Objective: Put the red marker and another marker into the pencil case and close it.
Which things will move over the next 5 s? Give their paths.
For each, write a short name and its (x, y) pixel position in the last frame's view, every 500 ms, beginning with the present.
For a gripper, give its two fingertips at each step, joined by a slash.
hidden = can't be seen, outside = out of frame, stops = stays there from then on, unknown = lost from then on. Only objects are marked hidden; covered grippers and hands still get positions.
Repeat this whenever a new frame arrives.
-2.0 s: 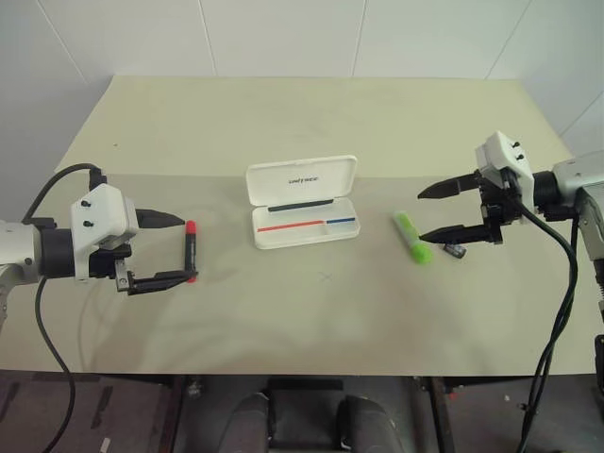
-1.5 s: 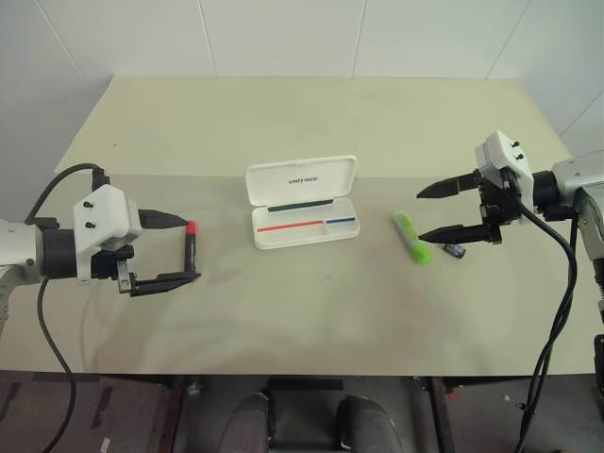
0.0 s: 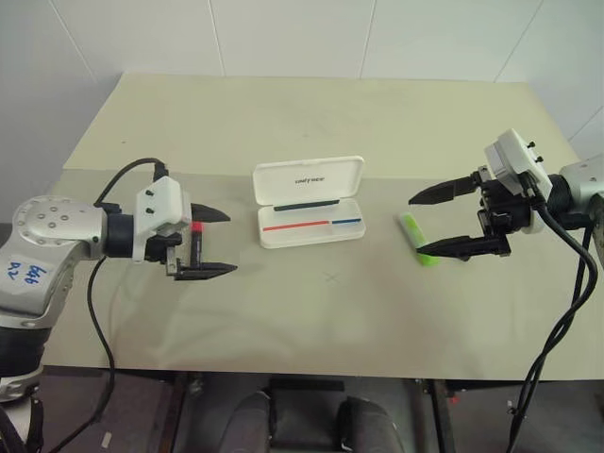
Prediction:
white pencil case: (310, 203) (314, 203) (317, 202) (317, 202) (317, 202) (319, 200) (319, 200) (322, 244) (332, 252) stops
left gripper: (230, 219)/(238, 267) (238, 220)/(245, 267) (295, 218)/(302, 257) (312, 230)/(316, 269) (312, 230)/(316, 269) (307, 227)/(312, 262) (303, 234)/(305, 243) (300, 280)/(302, 288) (306, 286)/(307, 300) (309, 276)/(309, 314) (312, 265)/(316, 310)
right gripper: (409, 202)/(415, 251) (411, 197)/(416, 243) (409, 208)/(416, 256) (410, 208)/(414, 257) (410, 208)/(414, 257) (416, 210)/(417, 260) (417, 210)/(417, 259) (421, 207)/(422, 257) (422, 207)/(421, 256) (426, 210)/(424, 256) (428, 214)/(425, 256)

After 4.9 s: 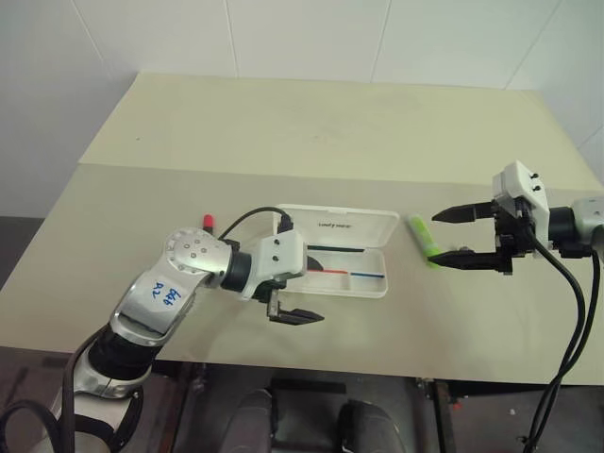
red and black marker: (206, 245) (203, 245) (201, 245) (200, 244) (201, 244) (201, 244) (239, 242) (292, 247) (321, 254) stops
left gripper: (324, 269)/(325, 318) (265, 251)/(281, 279) (205, 233)/(238, 240) (174, 229)/(212, 224) (184, 235)/(209, 233) (193, 242)/(207, 242) (236, 238)/(245, 242) (295, 243)/(298, 251) (329, 252)/(330, 263) (334, 253)/(336, 263) (338, 243)/(341, 275)
right gripper: (431, 219)/(427, 259) (415, 196)/(419, 245) (398, 172)/(411, 232) (390, 164)/(406, 228) (387, 164)/(402, 229) (384, 164)/(398, 229) (393, 157)/(405, 222) (400, 158)/(411, 224) (402, 163)/(412, 226) stops

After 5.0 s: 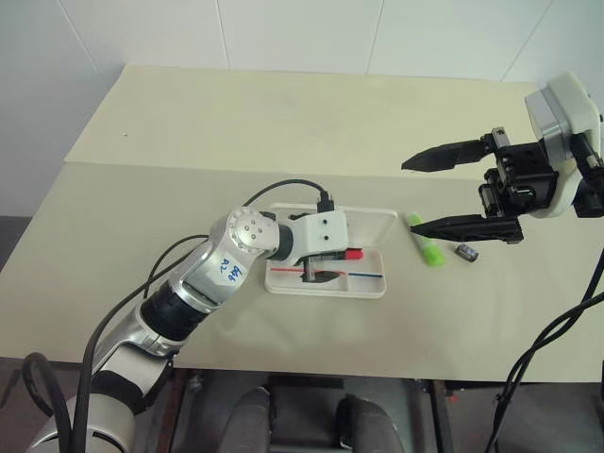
white pencil case: (329, 250) (327, 250) (327, 250) (327, 250) (324, 250) (322, 250) stops
red and black marker: (325, 255) (325, 256) (325, 257) (325, 257) (322, 256) (320, 256) stops
green highlighter: (424, 239) (422, 239) (423, 239) (423, 239) (422, 220) (377, 221) (329, 254) (310, 271) (297, 280) stops
small dark eraser: (466, 252) (464, 251) (463, 251) (463, 251) (460, 250) (458, 249) (455, 247) hidden hidden hidden (452, 247)
left gripper: (338, 243)/(341, 275) (342, 227)/(355, 273) (289, 179)/(312, 228) (260, 165)/(284, 214) (239, 191)/(257, 242) (211, 232)/(223, 284) (196, 266)/(206, 316) (203, 274)/(216, 322) (209, 276)/(224, 323) (216, 270)/(231, 320) (290, 252)/(307, 309)
right gripper: (401, 167)/(410, 229) (410, 199)/(398, 233) (430, 213)/(406, 233) (431, 226)/(409, 238) (426, 210)/(410, 222) (376, 207)/(370, 229) (324, 240)/(327, 265) (303, 260)/(305, 280) (290, 270)/(293, 288) (309, 255)/(320, 302) (432, 237)/(418, 269)

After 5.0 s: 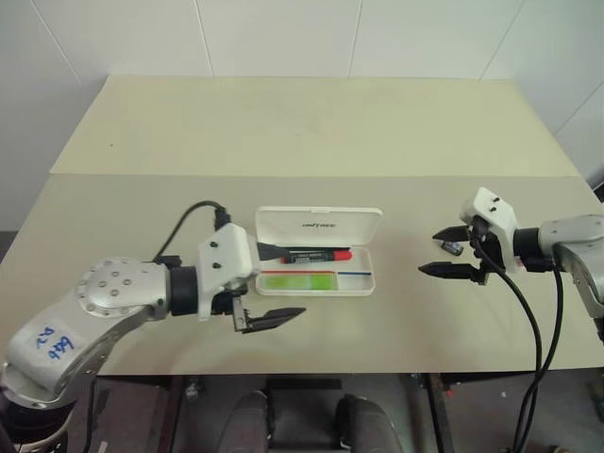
small dark eraser: (452, 247) (455, 248) (450, 251) (410, 263) (371, 275) (357, 284) (354, 279) (352, 279) (354, 279) (352, 279) (349, 279)
left gripper: (290, 252)/(307, 309) (292, 252)/(308, 307) (290, 250)/(307, 302) (284, 252)/(301, 303) (279, 254)/(296, 304) (278, 254)/(296, 304) (276, 251)/(293, 300) (196, 172)/(223, 213) (223, 167)/(229, 178) (269, 193)/(270, 197) (276, 216)/(277, 221)
right gripper: (432, 237)/(418, 269) (457, 231)/(435, 256) (450, 241)/(430, 261) (412, 254)/(399, 271) (375, 268)/(368, 281) (355, 277)/(351, 290) (353, 269)/(355, 309) (390, 221)/(397, 266) (384, 178)/(384, 227) (390, 167)/(384, 218) (396, 165)/(386, 215)

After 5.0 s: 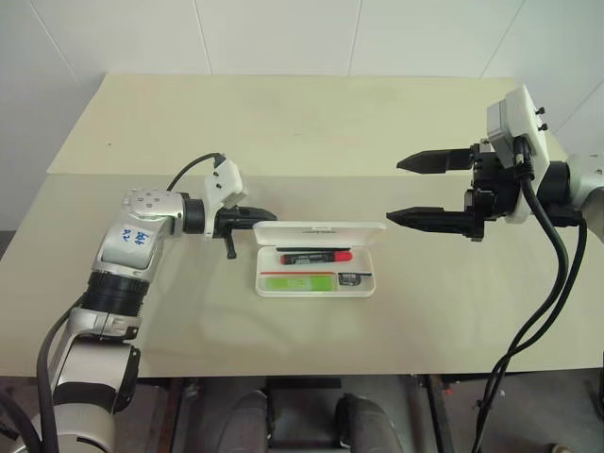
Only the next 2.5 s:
white pencil case: (318, 259) (317, 268) (316, 270) stops
left gripper: (276, 216)/(277, 221) (271, 234)/(272, 238) (277, 255)/(279, 259) (274, 258)/(277, 263) (172, 219)/(178, 227) (44, 214)/(50, 217)
right gripper: (396, 165)/(386, 215) (398, 164)/(387, 213) (400, 170)/(387, 217) (402, 177)/(389, 221) (422, 189)/(410, 220) (450, 180)/(427, 195)

